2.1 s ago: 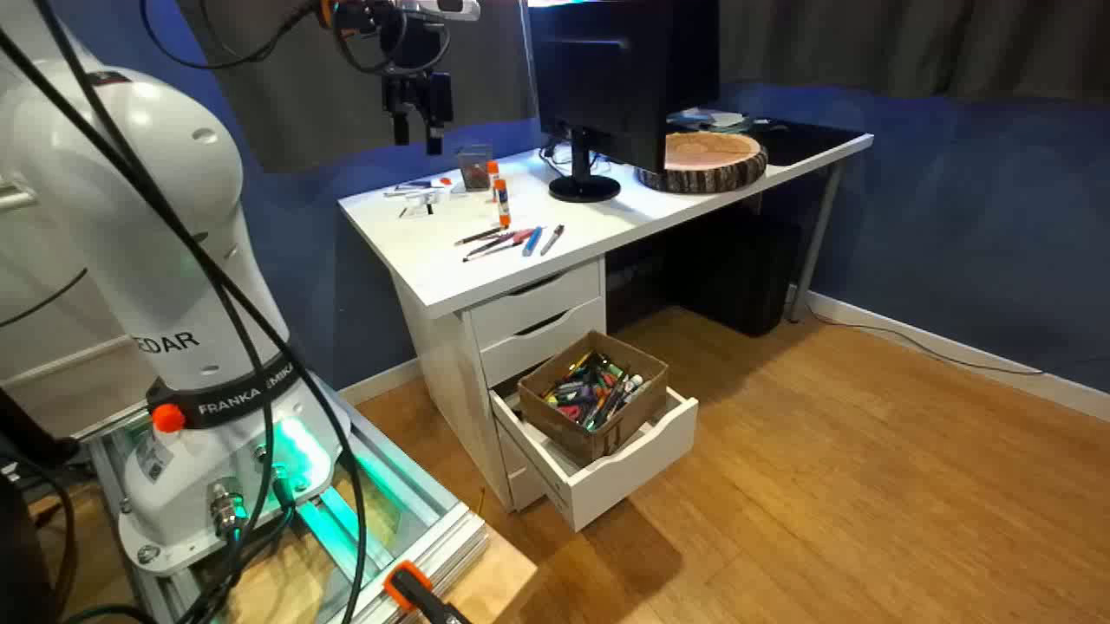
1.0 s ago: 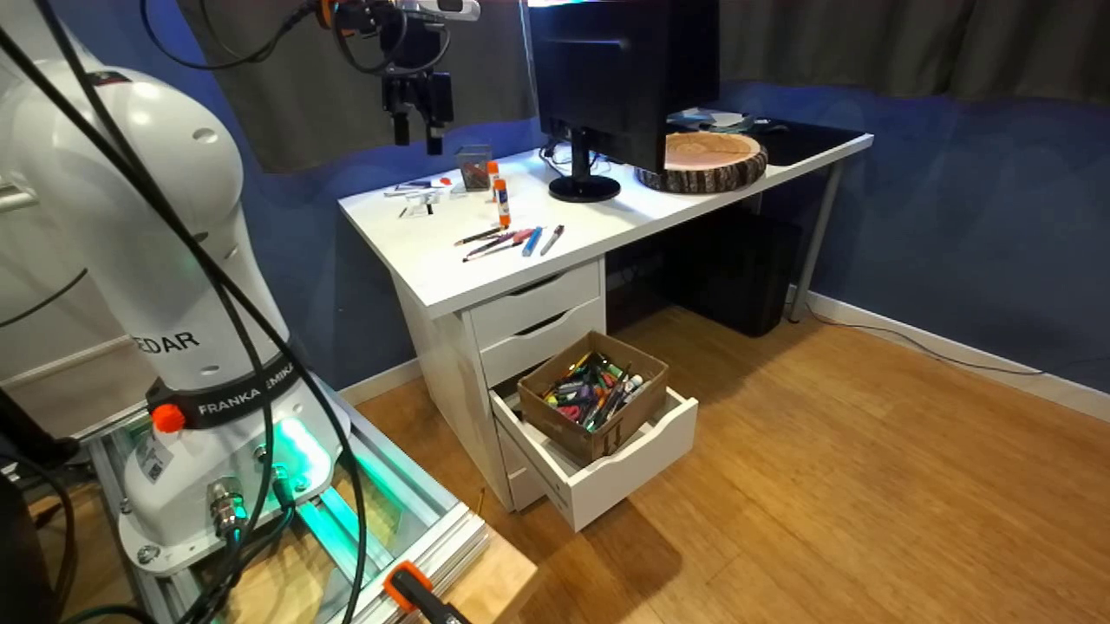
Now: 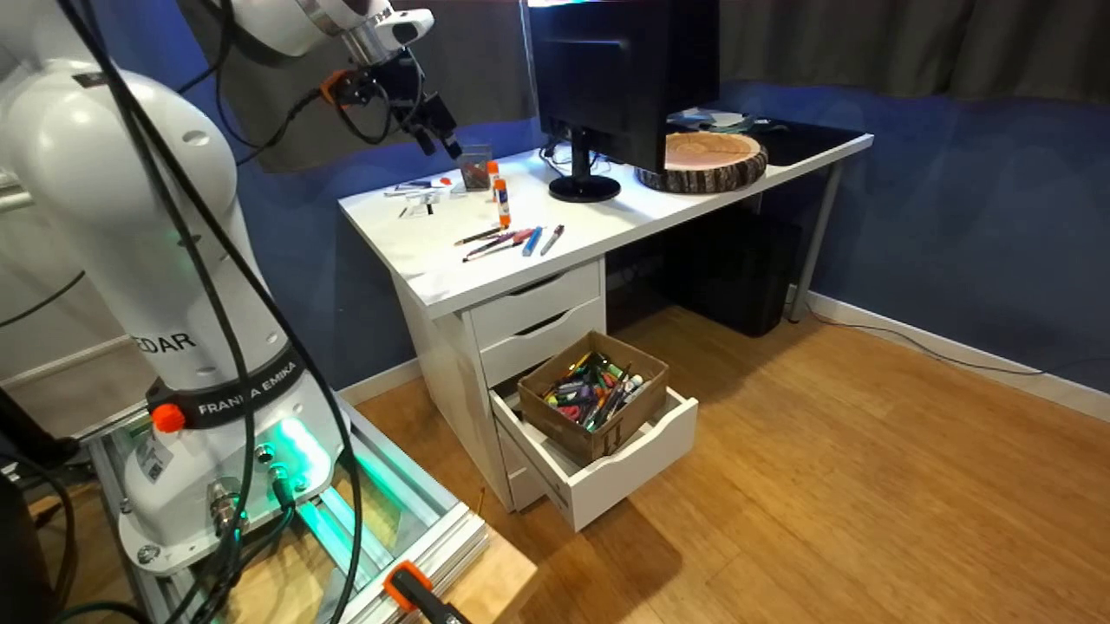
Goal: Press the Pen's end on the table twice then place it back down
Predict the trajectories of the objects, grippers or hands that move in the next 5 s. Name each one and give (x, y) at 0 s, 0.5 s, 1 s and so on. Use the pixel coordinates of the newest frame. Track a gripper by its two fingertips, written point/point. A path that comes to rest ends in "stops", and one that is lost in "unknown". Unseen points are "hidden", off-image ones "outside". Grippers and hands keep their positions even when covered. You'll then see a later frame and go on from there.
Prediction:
black pen: (477, 236) (477, 236) (477, 236) (477, 236) (477, 236) (477, 236) (477, 236) (477, 236) (477, 236) (467, 227) (444, 198)
gripper: (457, 155)/(434, 152) (456, 177)/(436, 172) (462, 175)/(442, 169) (463, 203)/(443, 193) (461, 222)/(441, 209) (461, 240)/(441, 226) (468, 242)/(449, 228) (474, 241)/(460, 230) (475, 238)/(470, 235) (462, 229)/(460, 227) (438, 197)/(436, 195)

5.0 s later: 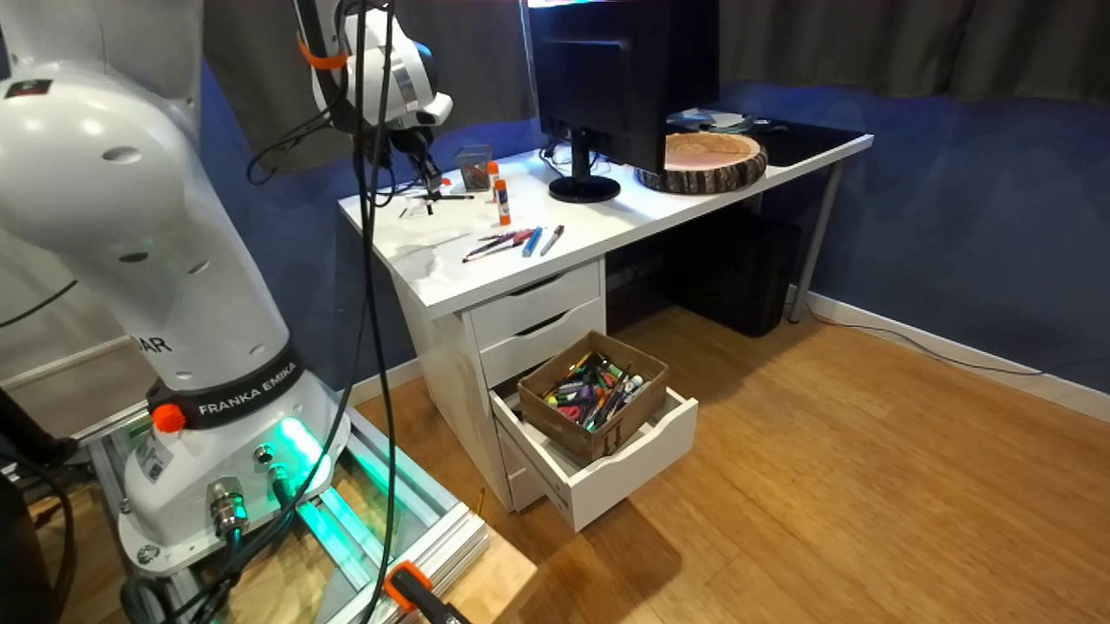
black pen: (444, 198) (417, 172) (414, 170) (413, 163) (409, 165) (415, 169) (418, 172) (419, 176) (416, 184) (420, 199) (424, 215)
gripper: (438, 197)/(436, 195) (412, 165)/(410, 162) (411, 167)/(409, 164) (408, 159)/(406, 156) (399, 158)/(399, 155) (406, 158)/(406, 156) (411, 164)/(412, 161) (410, 166)/(411, 163) (411, 175)/(412, 172) (416, 194)/(417, 192) (421, 208)/(423, 206)

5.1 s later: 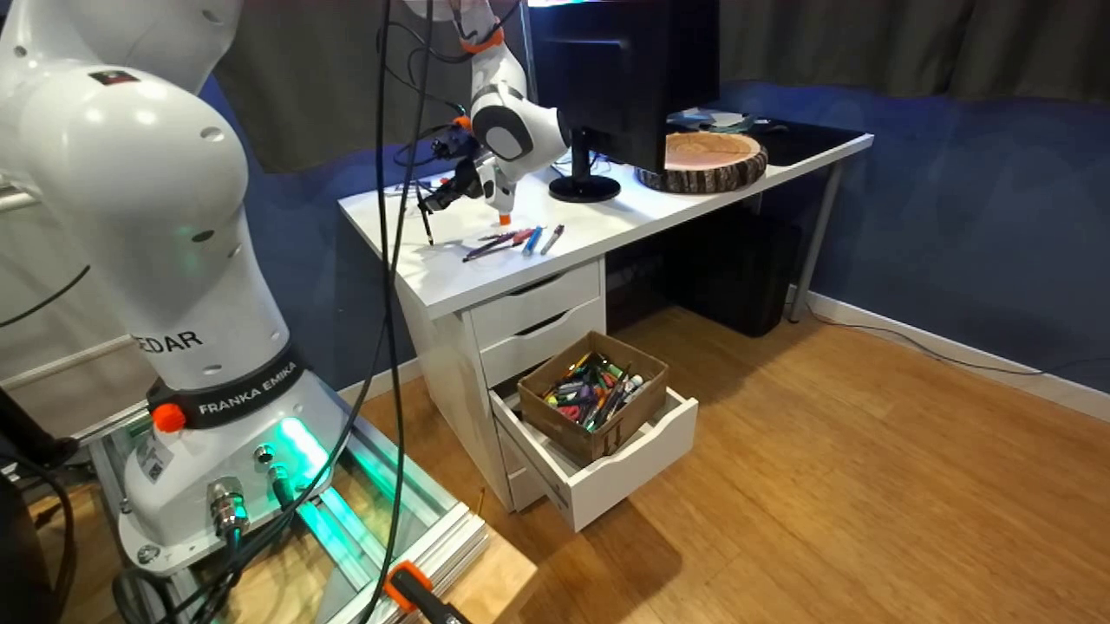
black pen: (425, 217) (425, 217) (423, 211) (417, 193) (418, 194) (418, 208) (418, 216) (416, 215) (415, 214) (423, 207) (439, 197)
gripper: (421, 209)/(423, 207) (423, 212)/(425, 211) (422, 206)/(424, 205) (410, 178)/(413, 176) (413, 184)/(415, 182) (416, 208)/(418, 206) (417, 213)/(419, 211) (415, 199)/(417, 197) (411, 199)/(412, 198) (417, 206)/(417, 205) (431, 192)/(430, 191)

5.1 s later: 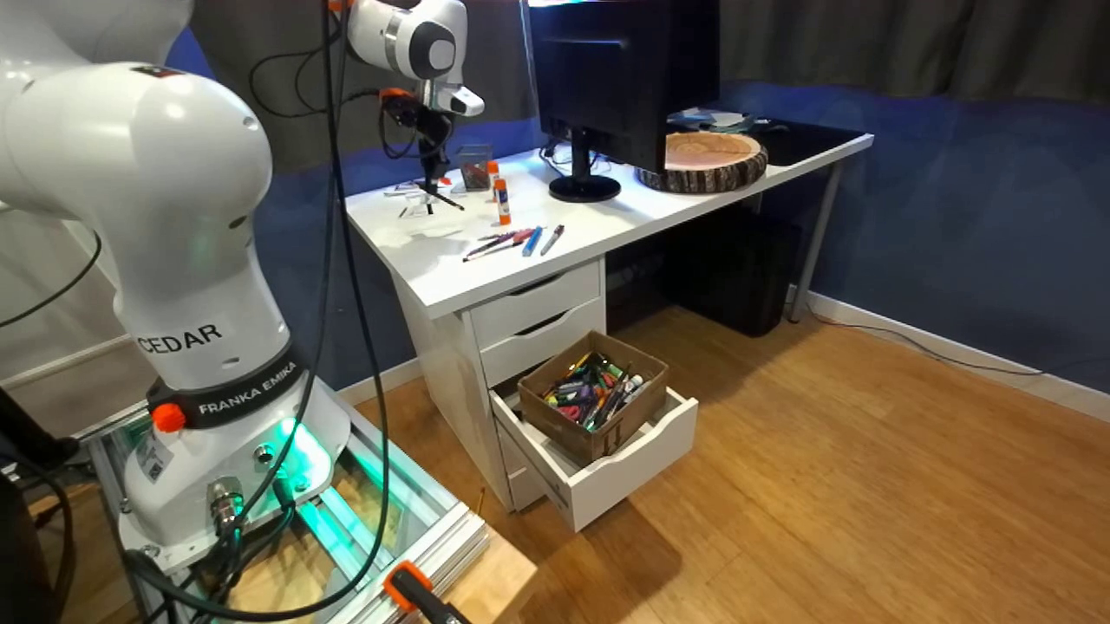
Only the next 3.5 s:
black pen: (441, 196) (447, 200) (447, 201) (455, 208) (467, 220) (474, 230) stops
gripper: (433, 192)/(431, 190) (441, 197)/(439, 195) (441, 197)/(439, 195) (450, 202)/(448, 200) (466, 222)/(464, 221) (467, 228)/(464, 227) (472, 236)/(459, 230) (441, 212)/(420, 199)

